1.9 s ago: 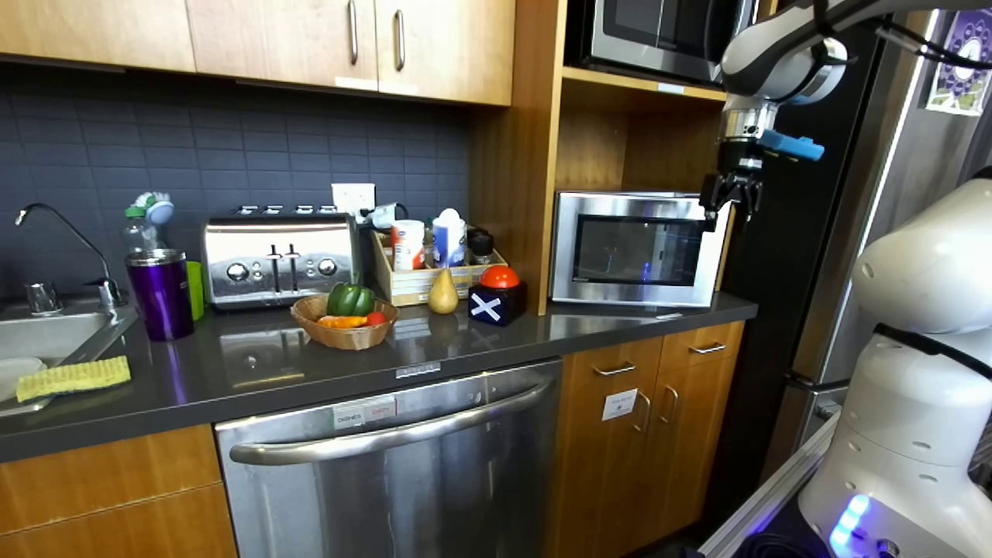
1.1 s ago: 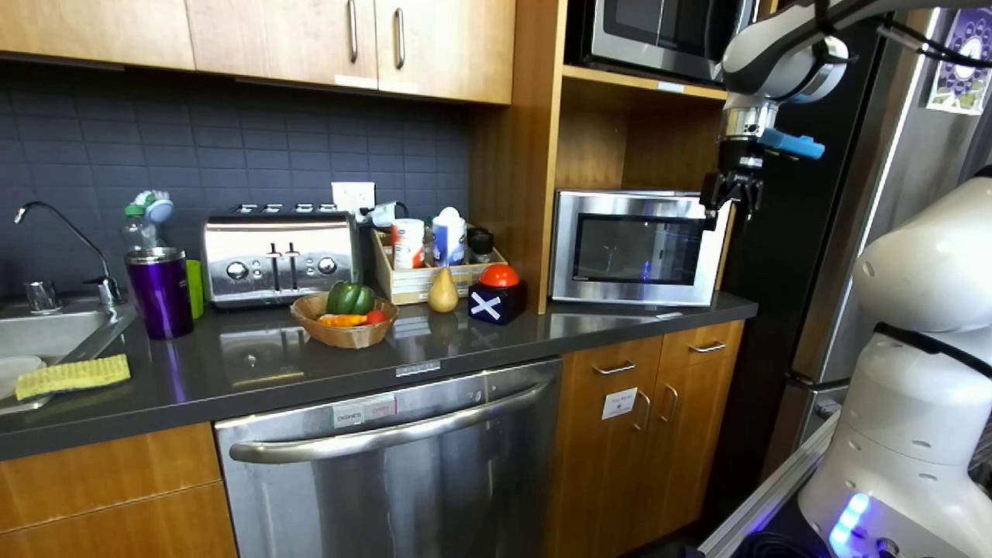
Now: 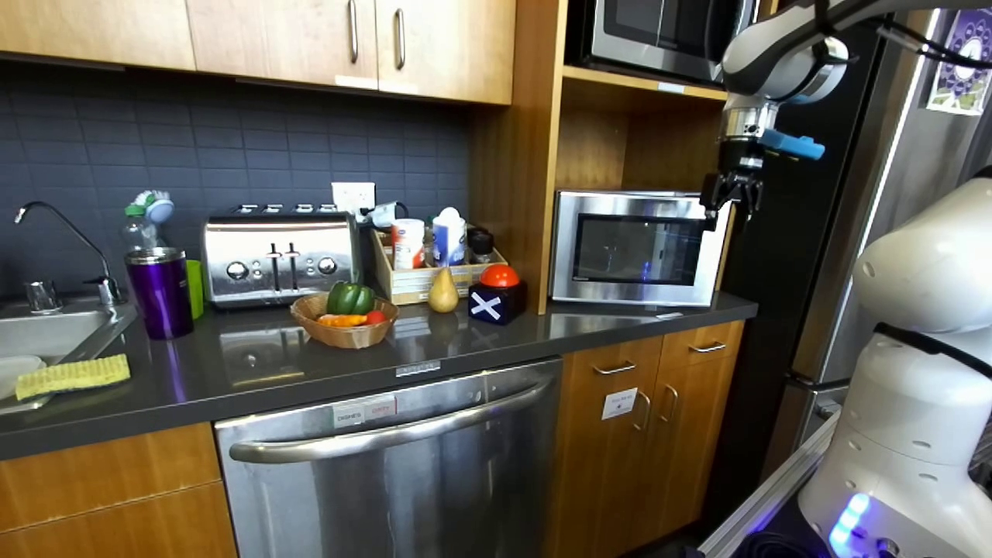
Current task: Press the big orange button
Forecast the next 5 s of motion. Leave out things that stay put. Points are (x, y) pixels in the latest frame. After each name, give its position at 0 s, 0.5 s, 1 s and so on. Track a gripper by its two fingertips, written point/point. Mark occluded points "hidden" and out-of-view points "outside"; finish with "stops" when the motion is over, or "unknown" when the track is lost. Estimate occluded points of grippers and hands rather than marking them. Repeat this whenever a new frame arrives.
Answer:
gripper: (737, 234)/(710, 232) (737, 234)/(710, 232) (737, 234)/(710, 232) (737, 234)/(710, 232) (737, 234)/(710, 232) (737, 234)/(710, 232) (737, 234)/(710, 232) (737, 234)/(710, 232) (732, 234)/(706, 234) (709, 245)/(687, 248) (675, 270)/(657, 277)

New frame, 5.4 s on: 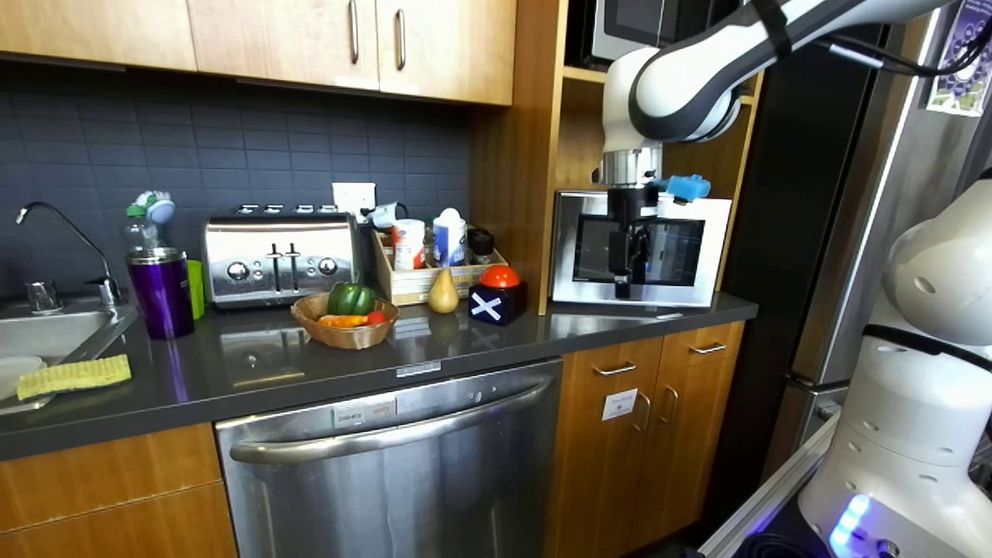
gripper: (637, 284)/(623, 297) (585, 292)/(572, 306) (547, 277)/(534, 288) (522, 272)/(506, 280) (505, 273)/(487, 280) (496, 268)/(480, 278) (492, 267)/(481, 277) (489, 265)/(486, 268) (492, 264)/(492, 264) stops

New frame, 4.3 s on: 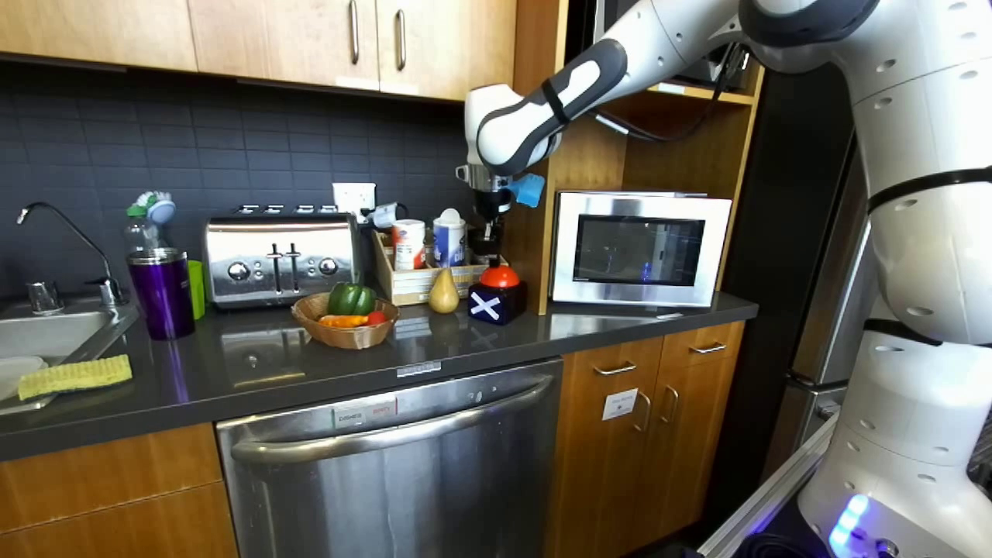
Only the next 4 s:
gripper: (495, 265)/(495, 265) (495, 265)/(495, 265) (492, 256)/(492, 256) (495, 259)/(495, 260) (497, 266)/(497, 266) (494, 252)/(494, 252) (499, 225)/(499, 225) (531, 234)/(531, 234) (615, 236)/(615, 236)

